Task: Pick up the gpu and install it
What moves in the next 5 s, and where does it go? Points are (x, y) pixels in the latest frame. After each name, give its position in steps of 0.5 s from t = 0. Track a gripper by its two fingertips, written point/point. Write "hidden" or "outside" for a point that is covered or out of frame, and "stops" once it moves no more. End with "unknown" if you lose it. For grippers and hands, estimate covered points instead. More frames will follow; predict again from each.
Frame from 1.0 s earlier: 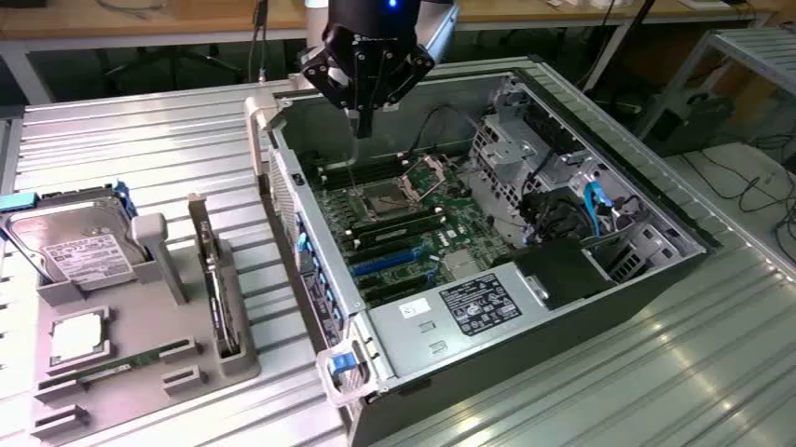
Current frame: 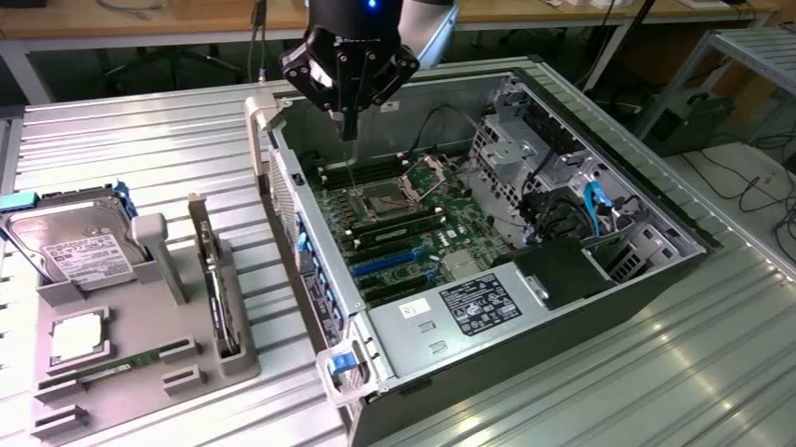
gripper: (347, 136)/(346, 136) (342, 136)/(341, 136) (336, 137)/(335, 137) (331, 138)/(331, 138) (327, 139)/(327, 139) (323, 140)/(323, 140) (319, 140)/(318, 140) (315, 141)/(315, 141) (311, 141)/(310, 142) (308, 142)/(307, 142) (304, 143)/(303, 143)

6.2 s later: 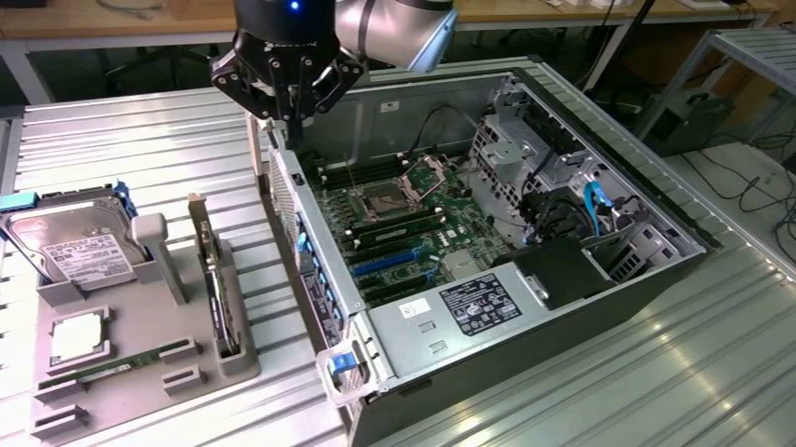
gripper: (295, 144)/(295, 144) (291, 145)/(290, 145) (288, 145)/(287, 145) (284, 146)/(283, 146) (280, 147)/(279, 147) (276, 147)/(275, 147) (272, 148)/(271, 148) (267, 149)/(266, 149) (261, 150)/(260, 150) (255, 151)/(254, 151) (249, 152)/(248, 152)

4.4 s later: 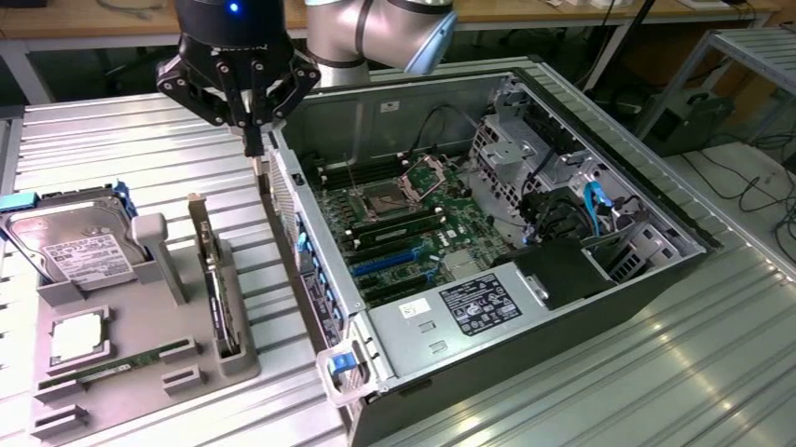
gripper: (256, 151)/(256, 151) (250, 152)/(249, 152) (245, 152)/(245, 153) (240, 153)/(240, 153) (235, 154)/(234, 154) (230, 155)/(230, 155) (227, 156)/(226, 156) (223, 157)/(223, 157) (220, 158)/(219, 158) (217, 160)/(216, 160) (213, 162)/(212, 162)

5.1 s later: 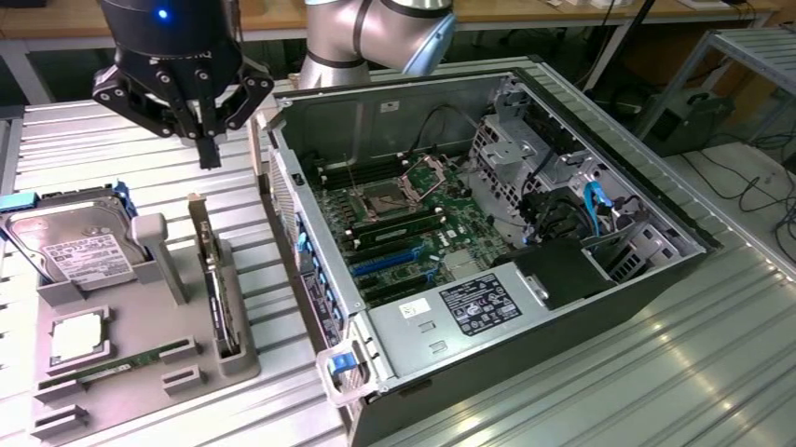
gripper: (212, 162)/(211, 162) (207, 166)/(206, 166) (198, 171)/(198, 171) (191, 176)/(190, 176) (182, 180)/(182, 180) (173, 185)/(172, 186) (168, 193)/(168, 193) (169, 204)/(168, 204) stops

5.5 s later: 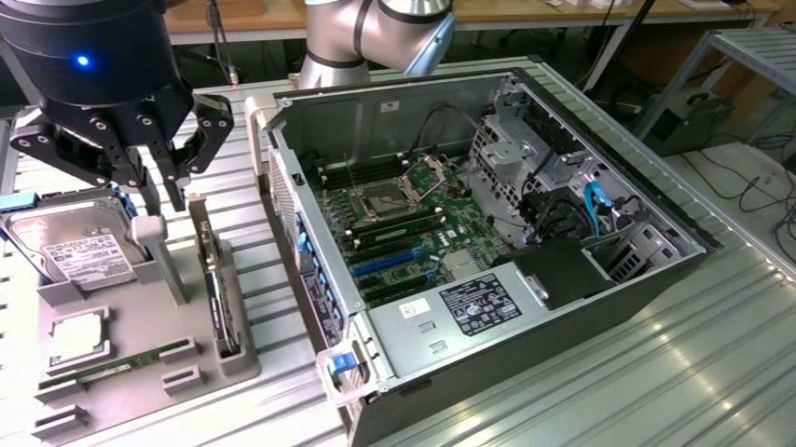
gripper: (178, 205)/(160, 208) (192, 202)/(144, 209) (197, 200)/(138, 209) (197, 201)/(139, 210) (197, 203)/(139, 212) (198, 207)/(140, 216) (200, 212)/(141, 222) (201, 219)/(143, 229) (204, 227)/(147, 237) (208, 232)/(153, 243) (209, 232)/(156, 242)

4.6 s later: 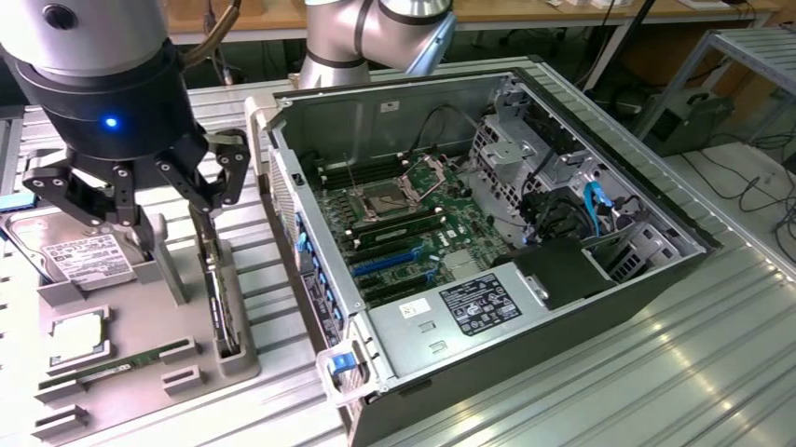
gripper: (209, 233)/(154, 243) (209, 231)/(156, 241) (209, 228)/(156, 238) (209, 228)/(161, 237) (212, 237)/(164, 247) (219, 256)/(171, 267) (220, 260)/(173, 271) (225, 265)/(178, 276) (232, 272)/(187, 283) (234, 279)/(189, 290) (235, 284)/(191, 295)

